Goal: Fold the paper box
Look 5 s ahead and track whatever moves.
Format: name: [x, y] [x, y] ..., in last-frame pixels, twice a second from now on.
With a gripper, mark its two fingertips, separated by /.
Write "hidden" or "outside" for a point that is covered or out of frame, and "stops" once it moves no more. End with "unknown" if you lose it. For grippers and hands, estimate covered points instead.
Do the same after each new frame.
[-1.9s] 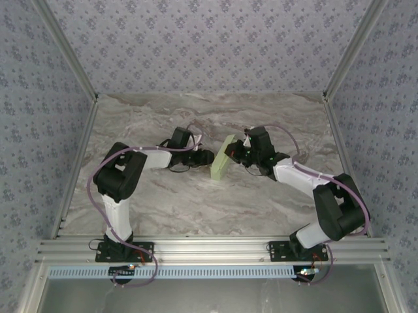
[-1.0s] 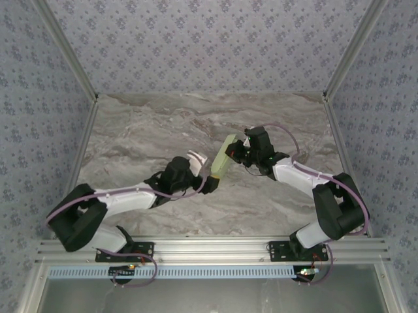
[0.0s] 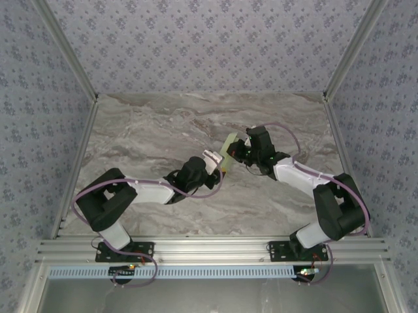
light green paper box: [226, 155] [222, 156] [219, 157] [219, 163] [219, 167] [219, 167] [218, 167] [218, 166] stops
robot's left gripper: [217, 164]/[224, 170] [210, 162]/[215, 167] [205, 159]/[208, 165] [202, 161]/[203, 169] [203, 166]/[203, 174] [203, 168]/[203, 176] [202, 167]/[203, 175] stops
robot's right gripper: [228, 150]/[228, 150] [232, 148]/[240, 151] [243, 141]/[252, 139] [245, 155]/[251, 147] [241, 161]/[245, 153] [239, 159]/[241, 154] [236, 154]/[237, 153] [236, 151]/[236, 151] stops

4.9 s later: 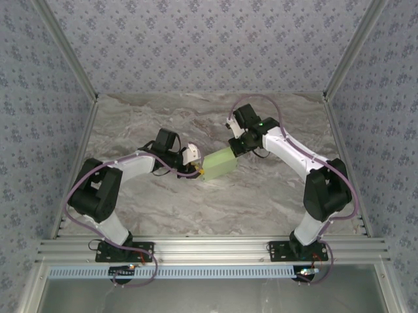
robot's left gripper: [203, 164]/[204, 172] [203, 164]/[204, 172] [203, 164]/[204, 171] [203, 160]/[205, 171] [198, 156]/[203, 168] [196, 159]/[203, 165] [199, 157]/[201, 159] [199, 157]/[200, 157] [196, 157]/[201, 160] [197, 159]/[197, 159] [194, 158]/[194, 158]

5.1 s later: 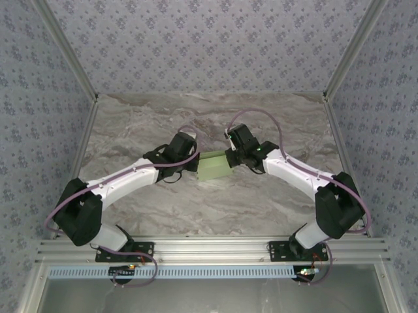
robot's left gripper: [194, 158]/[194, 158] [193, 158]/[193, 158] [193, 159]/[193, 159] [194, 164]/[194, 164] [193, 168]/[198, 168] [191, 166]/[203, 167] [181, 156]/[196, 155] [187, 161]/[201, 159] [189, 164]/[201, 162] stops
robot's right gripper: [233, 154]/[234, 154] [232, 154]/[233, 154] [231, 154]/[232, 154] [233, 155]/[233, 155] [234, 156]/[235, 156] [235, 156]/[236, 156] [235, 156]/[235, 156] [235, 156]/[236, 156] [235, 158]/[237, 158] [234, 162]/[240, 159] [234, 163]/[243, 160]

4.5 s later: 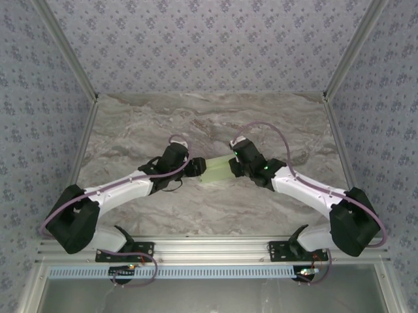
light green paper box: [217, 169] [218, 169] [218, 168] [218, 168] [218, 165] [218, 163] [219, 156] [219, 155] [218, 157] [218, 159] [218, 161]
robot's left gripper: [190, 165]/[203, 164] [191, 165]/[203, 164] [191, 165]/[203, 164] [192, 166]/[203, 165] [196, 166]/[203, 165] [198, 163]/[202, 162] [200, 150]/[205, 150] [198, 149]/[203, 148] [198, 156]/[203, 156] [198, 165]/[203, 164] [196, 169]/[206, 169]
robot's right gripper: [234, 162]/[240, 159] [234, 164]/[243, 160] [232, 155]/[243, 153] [233, 158]/[241, 157] [232, 157]/[237, 156] [232, 156]/[235, 155] [235, 149]/[238, 149] [234, 148]/[237, 148] [234, 158]/[238, 157] [234, 165]/[237, 164] [232, 171]/[239, 168]

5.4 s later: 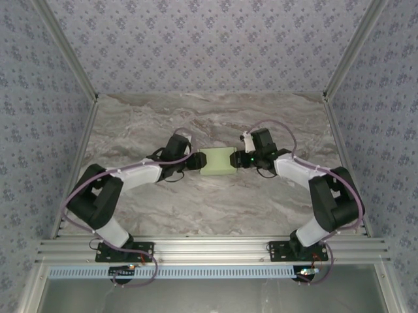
robot's left gripper: [193, 161]/[204, 159] [198, 157]/[206, 156] [197, 152]/[207, 151] [178, 140]/[195, 140] [133, 144]/[158, 141] [113, 156]/[137, 152] [119, 152]/[142, 150] stops
robot's right gripper: [232, 160]/[241, 159] [231, 158]/[236, 158] [231, 150]/[239, 150] [245, 135]/[261, 133] [283, 151]/[308, 153] [285, 158]/[308, 161] [281, 152]/[304, 154] [278, 149]/[300, 150] stops

